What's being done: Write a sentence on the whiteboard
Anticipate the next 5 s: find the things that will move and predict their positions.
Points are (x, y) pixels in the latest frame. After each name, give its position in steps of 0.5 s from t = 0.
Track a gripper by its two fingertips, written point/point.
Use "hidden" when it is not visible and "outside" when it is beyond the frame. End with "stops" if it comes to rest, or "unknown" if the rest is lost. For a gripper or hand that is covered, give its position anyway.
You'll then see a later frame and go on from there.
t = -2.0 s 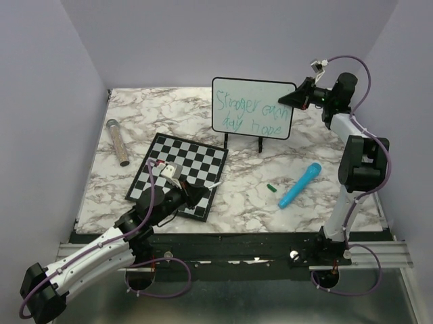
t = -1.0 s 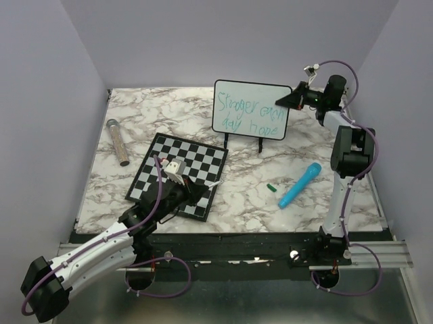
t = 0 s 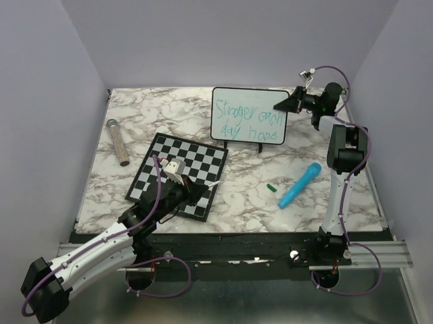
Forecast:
green marker cap: (271, 188) (271, 188) (271, 188) (271, 188) (271, 188) (271, 188) (271, 188) hidden (260, 183) hidden hidden
robot's right gripper: (274, 107)/(274, 107) (274, 104)/(274, 104) (273, 108)/(273, 108) (273, 107)/(275, 107) (287, 102)/(292, 102) (292, 123)/(301, 120) (272, 176)/(275, 170) (269, 192)/(273, 186) (268, 190)/(273, 184) (257, 189)/(265, 182) (252, 184)/(268, 180)

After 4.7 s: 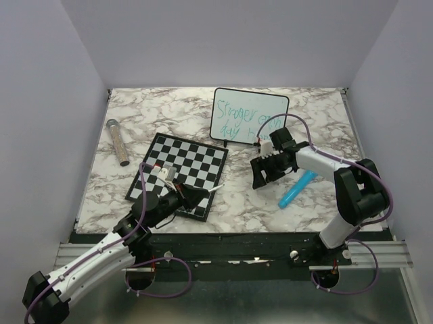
green marker cap: hidden hidden (260, 182) (260, 182) (260, 183) (272, 198) (260, 207) (260, 207) (260, 207) hidden hidden
robot's right gripper: (253, 187)/(266, 181) (252, 184)/(268, 179) (255, 180)/(264, 178) (254, 184)/(266, 179) (257, 184)/(265, 181) (263, 185)/(268, 179) (264, 176)/(270, 165) (260, 201)/(262, 184) (261, 205)/(262, 193) (259, 205)/(259, 200) (262, 203)/(263, 197)

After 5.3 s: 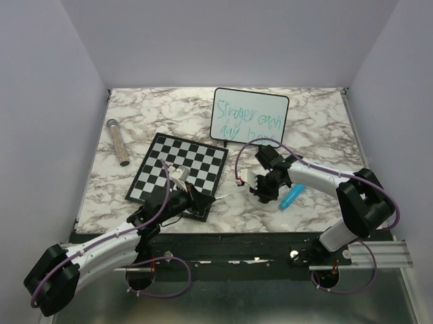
thin white marker: (216, 198) (225, 201) (232, 205) (234, 206) (236, 206) (237, 207) (237, 207) (237, 207) (237, 207) (239, 207) (242, 206)
robot's left gripper: (215, 197)/(215, 197) (225, 199)/(225, 199) (233, 204)/(233, 204) (232, 204)/(232, 204) (233, 204)/(233, 204) (233, 204)/(234, 204) (233, 205)/(234, 205) (233, 205)/(234, 205) (234, 205)/(234, 205) (237, 205)/(237, 205) (241, 202)/(241, 202)
robot's right gripper: (263, 200)/(263, 200) (263, 201)/(263, 201) (257, 201)/(257, 201) (256, 202)/(256, 202) (254, 203)/(254, 203) (253, 204)/(253, 204) (254, 204)/(254, 204) (253, 204)/(253, 204) (252, 206)/(252, 206) (252, 205)/(252, 205) (252, 203)/(252, 203)

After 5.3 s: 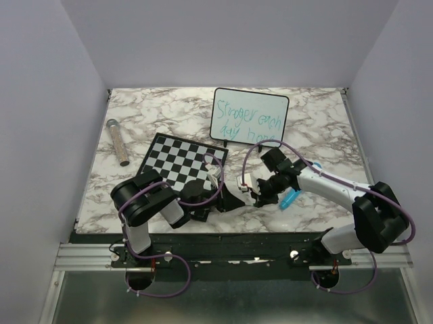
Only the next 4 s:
thin white marker: (244, 205) (243, 207) (241, 209) (244, 208) (247, 208) (246, 202) (247, 190) (253, 181) (254, 180)
green marker cap: (256, 205) (255, 207) (253, 210) (256, 209) (260, 209) (259, 204) (256, 198) hidden (268, 186)
robot's left gripper: (245, 202)/(245, 202) (242, 204)/(242, 205) (240, 207)/(240, 207) (241, 205)/(241, 205) (247, 205)/(247, 205) (242, 198)/(245, 201) (224, 178)/(235, 188) (191, 170)/(209, 176) (169, 163)/(190, 168)
robot's right gripper: (256, 204)/(256, 204) (251, 203)/(250, 198) (254, 212)/(252, 202) (253, 210)/(252, 208) (258, 210)/(258, 210) (257, 205)/(257, 205) (259, 192)/(259, 192) (266, 190)/(271, 174) (289, 150)/(311, 137)

